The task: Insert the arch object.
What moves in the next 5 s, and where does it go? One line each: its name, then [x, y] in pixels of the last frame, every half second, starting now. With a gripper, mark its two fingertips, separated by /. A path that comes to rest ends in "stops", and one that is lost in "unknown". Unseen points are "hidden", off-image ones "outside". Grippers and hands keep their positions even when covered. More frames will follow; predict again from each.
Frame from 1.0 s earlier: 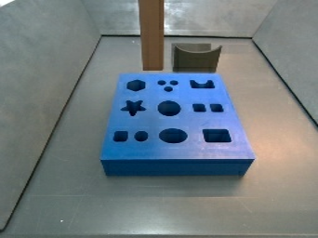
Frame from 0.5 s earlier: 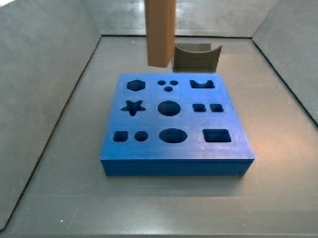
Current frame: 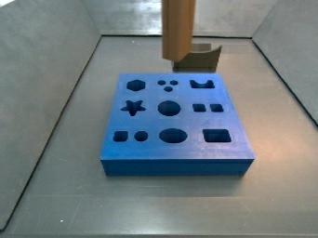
brown arch-shaped peg: [178, 26] [189, 24] [190, 24] [204, 26] [207, 29] [208, 33] [210, 39] [212, 44] [212, 46] [210, 48] [207, 53]
gripper: outside outside outside outside [214, 1]/outside [208, 17]/[207, 9] [215, 26]/[213, 18] [220, 31]/[216, 23] [219, 30]/[214, 22] [218, 29]/[213, 22] [212, 41]/[209, 34]

